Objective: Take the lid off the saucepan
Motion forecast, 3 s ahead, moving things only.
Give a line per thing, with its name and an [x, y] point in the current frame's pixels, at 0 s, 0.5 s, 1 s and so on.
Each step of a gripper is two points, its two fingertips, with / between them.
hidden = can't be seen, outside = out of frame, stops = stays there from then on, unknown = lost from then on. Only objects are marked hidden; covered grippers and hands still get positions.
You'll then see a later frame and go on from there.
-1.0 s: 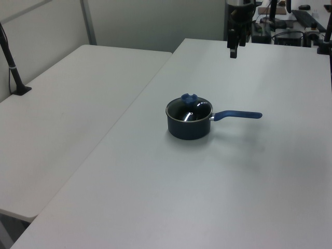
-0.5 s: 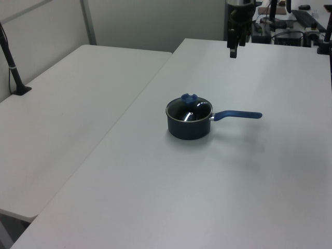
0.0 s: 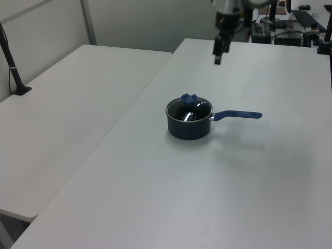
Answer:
glass lid with blue knob: [189, 108] [189, 108] [189, 108] [189, 107] [193, 93] [216, 86] [222, 96]
robot gripper: [217, 64]/[226, 52] [193, 94]/[200, 82] [186, 106]/[191, 93] [185, 104]/[189, 96] [191, 89]/[194, 82] [213, 83]/[216, 77] [220, 93]/[223, 87]

